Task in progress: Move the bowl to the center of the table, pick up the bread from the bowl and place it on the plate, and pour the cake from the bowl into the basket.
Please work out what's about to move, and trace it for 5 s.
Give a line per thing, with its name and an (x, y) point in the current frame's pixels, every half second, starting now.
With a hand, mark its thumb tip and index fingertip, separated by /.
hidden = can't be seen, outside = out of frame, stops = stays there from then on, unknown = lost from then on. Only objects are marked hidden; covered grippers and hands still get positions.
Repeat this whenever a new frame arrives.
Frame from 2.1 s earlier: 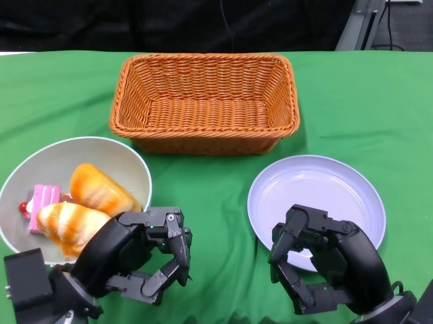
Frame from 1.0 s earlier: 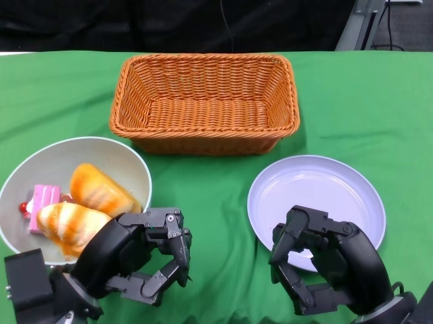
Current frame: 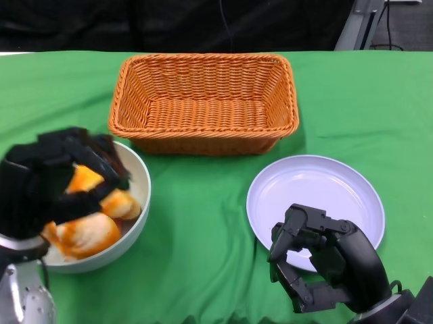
grey bowl: (75, 205) (75, 205) (75, 205) (75, 205) (75, 204) (78, 204) (89, 202) (106, 198) (130, 200) (160, 208) (182, 215)
golden oblong bread: (104, 192) (104, 192) (104, 192) (104, 192) (104, 192) (106, 192) (118, 191) (133, 187) (156, 188) (186, 196) (208, 203)
striped ring-shaped bread: (79, 230) (79, 230) (79, 230) (79, 230) (79, 230) (82, 229) (93, 227) (110, 223) (134, 226) (163, 237) (185, 247)
pink striped cake slice: hidden hidden (42, 209) (42, 209) (42, 208) (45, 207) (57, 203) (73, 201) (96, 202) (128, 210) (151, 216)
left robot hand: (115, 180)/(124, 186) (70, 153)/(67, 135) (25, 127)/(9, 84) (26, 149)/(2, 105) (20, 146)/(9, 131) (22, 141)/(5, 112) (30, 137)/(7, 108) (44, 134)/(20, 106) (68, 135)/(47, 108) (102, 144)/(84, 118) (126, 151)/(109, 125)

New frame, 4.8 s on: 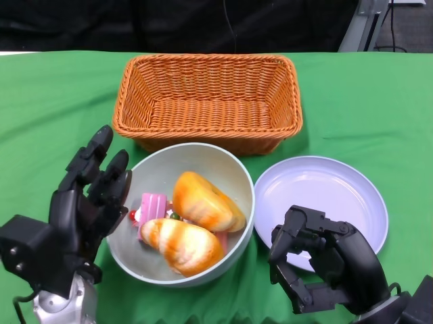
grey bowl: (180, 215) (186, 216) (191, 216) (196, 217) (196, 217) (196, 217) (196, 217) (196, 217) (196, 217) (198, 215) (202, 212)
golden oblong bread: (206, 202) (211, 204) (216, 205) (221, 207) (221, 207) (221, 207) (221, 207) (221, 207) (221, 207) (221, 202) (222, 193)
striped ring-shaped bread: (183, 246) (187, 247) (193, 245) (197, 244) (197, 244) (197, 244) (197, 244) (197, 244) (197, 244) (199, 239) (200, 232)
pink striped cake slice: (150, 216) (153, 216) (155, 215) (156, 214) (156, 214) (156, 214) (156, 214) (156, 214) (156, 214) (158, 213) (159, 212)
left robot hand: (124, 151)/(108, 126) (122, 145)/(102, 120) (102, 124)/(77, 102) (83, 107)/(55, 86) (94, 145)/(95, 134) (101, 156)/(111, 149) (105, 157)/(115, 151) (110, 158)/(120, 153) (115, 159)/(124, 153) (117, 159)/(127, 153) (120, 158)/(130, 153)
right robot hand: (275, 262)/(271, 261) (275, 262)/(271, 262) (276, 262)/(272, 261) (278, 261)/(274, 260) (282, 244)/(275, 233) (269, 226)/(258, 190) (250, 211)/(235, 155) (236, 212)/(220, 156) (227, 218)/(210, 163) (225, 224)/(207, 170) (220, 217)/(203, 163)

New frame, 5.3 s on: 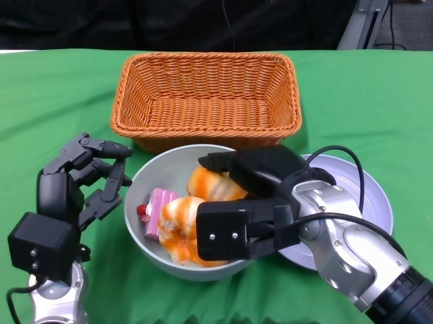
golden oblong bread: (220, 191) (216, 193) (214, 194) (214, 193) (214, 193) (216, 187) (214, 169) (235, 150) (272, 143) (313, 157) (327, 167)
striped ring-shaped bread: (198, 232) (192, 238) (190, 238) (190, 238) (191, 238) (200, 238) (204, 240) stops
right robot hand: (215, 213)/(199, 161) (209, 212)/(191, 166) (204, 212)/(185, 168) (203, 210)/(183, 168) (205, 209)/(184, 169) (208, 199)/(187, 162) (210, 183)/(190, 144) (229, 167)/(212, 125) (265, 163)/(250, 119) (305, 174)/(294, 132) (318, 181)/(309, 142)

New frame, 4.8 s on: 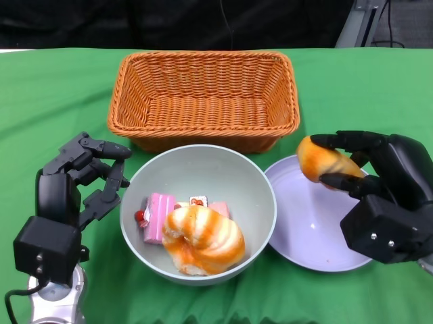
golden oblong bread: (329, 164) (324, 172) (320, 180) (315, 188) (313, 190) (310, 192) (310, 192) (310, 192) (310, 192) hidden hidden
right robot hand: (320, 178)/(311, 138) (315, 186)/(306, 147) (311, 193)/(301, 156) (306, 201)/(296, 165) (301, 211)/(287, 170) (295, 221)/(277, 175) (285, 222)/(266, 165) (270, 223)/(249, 157) (250, 224)/(223, 157) (227, 221)/(200, 160) (222, 224)/(198, 169)

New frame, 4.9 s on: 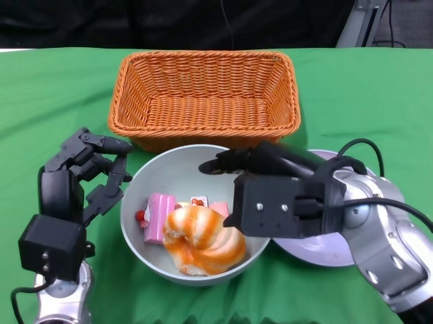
striped ring-shaped bread: (204, 240) (204, 240) (206, 239) (208, 239) (206, 237) (200, 238) (198, 234) (196, 221) (193, 195) (208, 173) (245, 146)
pink striped cake slice: (157, 218) (157, 218) (158, 218) (159, 220) (157, 221) (154, 222) (154, 215) (152, 209) (155, 211) stops
left robot hand: (122, 154)/(133, 148) (115, 147)/(125, 142) (110, 144)/(121, 138) (109, 143)/(120, 137) (111, 142)/(122, 136) (110, 140)/(120, 134) (110, 140)/(120, 134) (111, 138)/(122, 132) (111, 139)/(121, 133) (108, 140)/(118, 135) (104, 140)/(114, 134)
right robot hand: (223, 223)/(199, 168) (217, 229)/(193, 173) (214, 239)/(193, 189) (211, 244)/(192, 200) (207, 241)/(190, 198) (201, 233)/(183, 197) (200, 225)/(185, 193) (198, 215)/(181, 183) (198, 192)/(181, 156) (213, 169)/(197, 132) (254, 145)/(246, 104)

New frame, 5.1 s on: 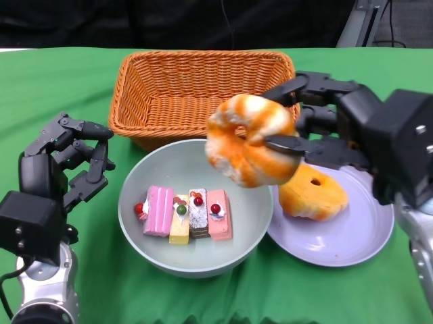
striped ring-shaped bread: (253, 140) (303, 151) (329, 161) (335, 173) (329, 183) (326, 192) (329, 195) (330, 194) (335, 189) (337, 185) (337, 185)
left robot hand: (104, 140)/(113, 134) (99, 139)/(108, 133) (96, 138)/(106, 133) (95, 138)/(105, 133) (95, 138)/(105, 133) (95, 138)/(105, 133) (95, 139)/(105, 133) (97, 140)/(107, 134) stops
right robot hand: (264, 140)/(257, 99) (313, 152)/(315, 111) (339, 161)/(344, 124) (345, 171)/(352, 138) (339, 180)/(346, 150) (337, 185)/(340, 153) (341, 181)/(340, 145) (340, 181)/(341, 140) (337, 177)/(342, 128) (335, 168)/(336, 126) (336, 155)/(325, 139)

